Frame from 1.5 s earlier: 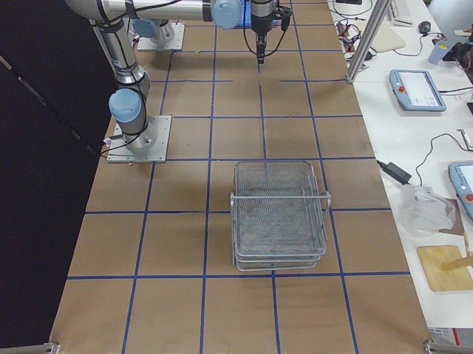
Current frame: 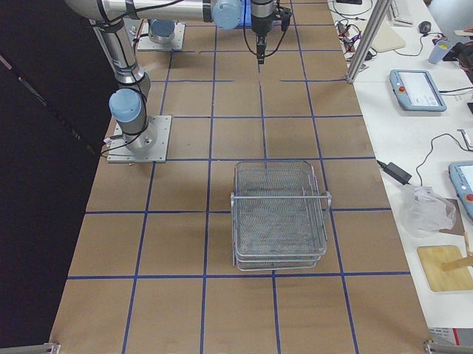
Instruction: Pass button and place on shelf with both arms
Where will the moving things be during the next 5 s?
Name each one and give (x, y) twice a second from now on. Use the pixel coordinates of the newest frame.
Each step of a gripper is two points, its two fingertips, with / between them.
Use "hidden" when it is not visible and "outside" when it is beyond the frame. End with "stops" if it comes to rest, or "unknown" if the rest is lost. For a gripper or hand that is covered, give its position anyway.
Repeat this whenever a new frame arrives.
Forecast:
robot's left gripper: outside/(267, 4) (262, 6)/(258, 13) (255, 12)/(251, 19) (254, 15)/(251, 20) (256, 12)/(254, 15) (262, 8)/(257, 10) (269, 13)/(262, 13) (269, 25)/(262, 25) (266, 35)/(258, 35) (261, 40)/(252, 39) (258, 40)/(250, 39)
robot's right gripper: (263, 49)/(261, 64) (263, 48)/(261, 64) (263, 49)/(262, 64) (263, 48)/(261, 64) (263, 48)/(262, 64) (266, 46)/(266, 62) (264, 37)/(265, 54) (262, 35)/(270, 50) (256, 40)/(274, 50) (249, 39)/(271, 43) (247, 36)/(269, 38)

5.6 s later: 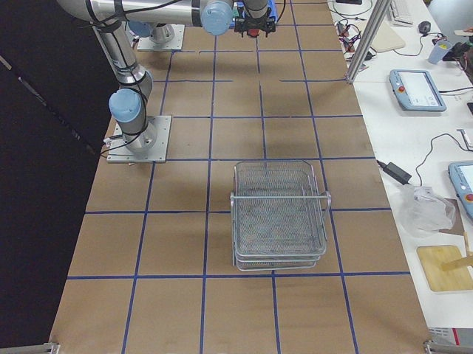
red push button: (253, 32) (253, 31) (252, 29) (252, 29) (251, 29) (252, 32) (255, 50) (260, 88) (264, 125) (270, 150) (276, 176)
robot's left gripper: (257, 36)/(248, 35) (256, 35)/(247, 35) (256, 34)/(247, 34) (255, 34)/(247, 34) (255, 34)/(246, 33) (263, 30)/(243, 30) (267, 24)/(247, 25) (266, 11)/(252, 17) (258, 0)/(251, 10) outside/(254, 6) outside/(254, 5)
robot's right gripper: (244, 36)/(266, 36) (242, 33)/(264, 33) (241, 30)/(262, 31) (242, 30)/(261, 31) (247, 31)/(256, 32) (248, 31)/(256, 32) (250, 45)/(259, 46) (257, 81)/(266, 83) (260, 128)/(269, 132) (265, 164)/(274, 168) (270, 177)/(280, 181)

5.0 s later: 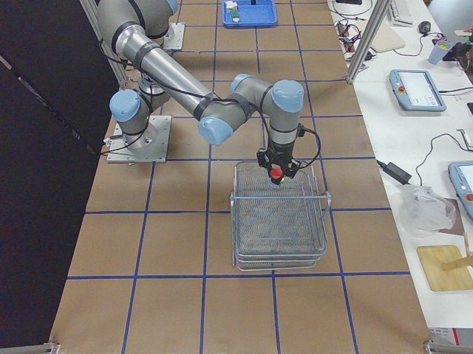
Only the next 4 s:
robot's left gripper: outside/(254, 5) outside/(252, 1) outside outside outside stops
robot's right gripper: (270, 177)/(280, 181) (267, 184)/(277, 189) (261, 178)/(283, 188) (259, 169)/(281, 181) (257, 159)/(278, 172) (263, 106)/(277, 120) (257, 57)/(262, 70) (250, 45)/(249, 59) (248, 44)/(247, 58)

